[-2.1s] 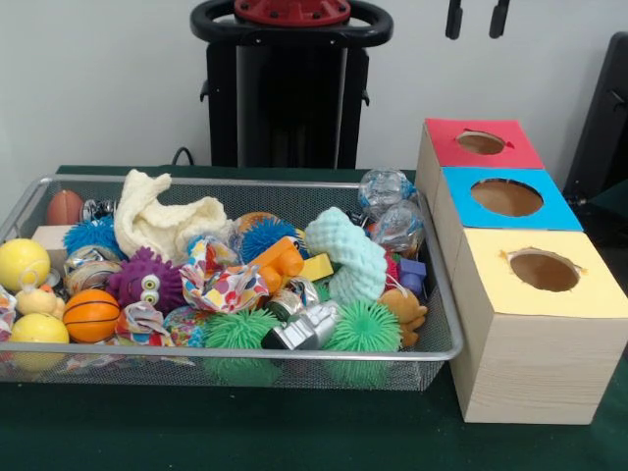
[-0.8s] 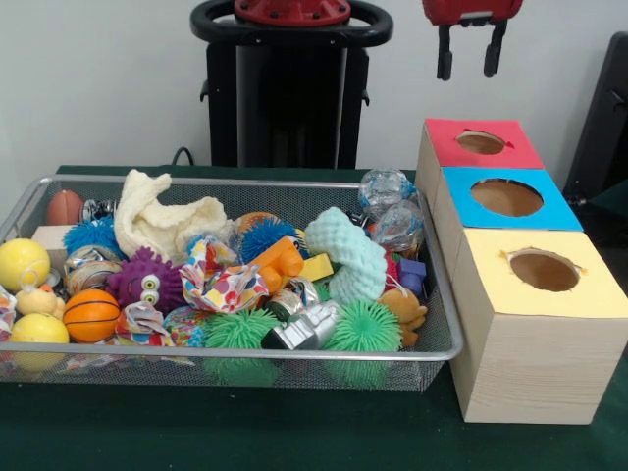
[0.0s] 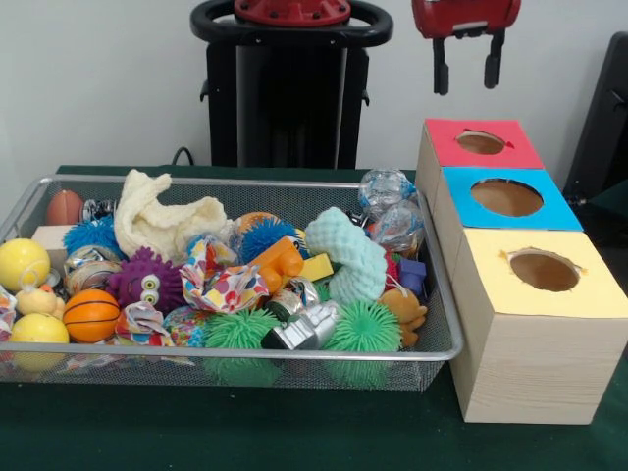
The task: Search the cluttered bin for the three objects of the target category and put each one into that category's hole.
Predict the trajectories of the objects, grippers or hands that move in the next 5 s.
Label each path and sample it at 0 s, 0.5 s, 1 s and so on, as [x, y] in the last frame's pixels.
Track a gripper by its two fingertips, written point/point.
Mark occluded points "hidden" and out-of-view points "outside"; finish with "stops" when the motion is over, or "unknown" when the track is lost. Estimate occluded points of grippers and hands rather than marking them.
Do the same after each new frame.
gripper: [478, 84]/[443, 90] [453, 56]/[416, 61] [434, 33]/[396, 39] [424, 36]/[389, 42] [356, 84]/[319, 89] [333, 145]/[294, 151] [392, 159]/[351, 165] [435, 168]/[391, 176] [378, 194]/[332, 200] [320, 207]/[276, 210] [348, 201]/[310, 205]

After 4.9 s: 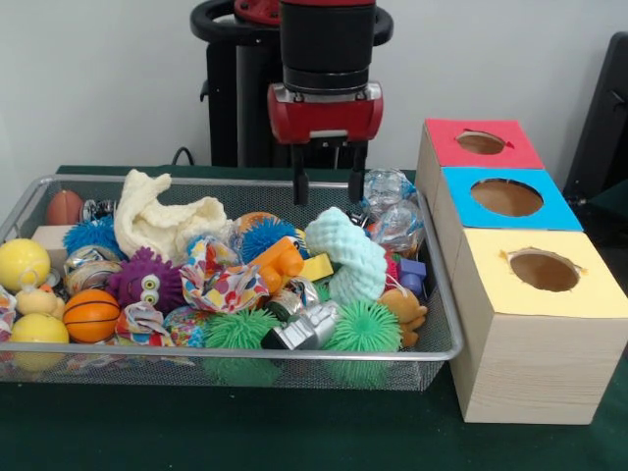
gripper: [347, 202]/[308, 205] [355, 191]/[321, 195] [304, 186]/[270, 189] [284, 167]/[249, 169] [318, 161]/[282, 164] [315, 197]/[279, 200] [274, 223]/[239, 225] [268, 233]/[232, 235] [292, 234]/[257, 236] [292, 249]/[257, 251] [271, 250]/[236, 251]

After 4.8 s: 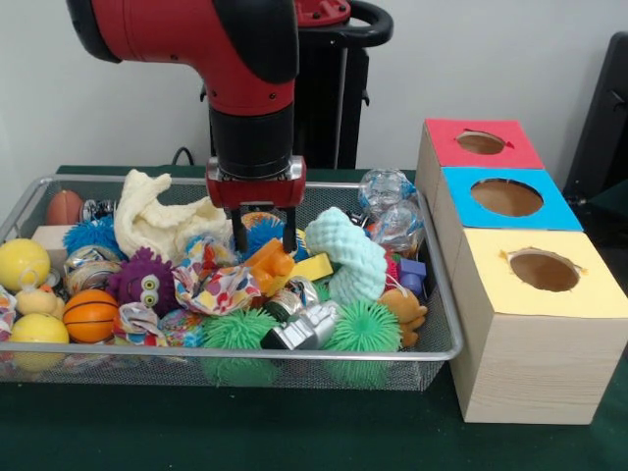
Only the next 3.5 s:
gripper: [280, 250]/[246, 251] [268, 250]/[233, 251] [267, 236]/[232, 237] [279, 227]/[243, 227] [281, 253]/[244, 253] [268, 267]/[230, 267] [260, 268]/[222, 268] [260, 260]/[221, 259]

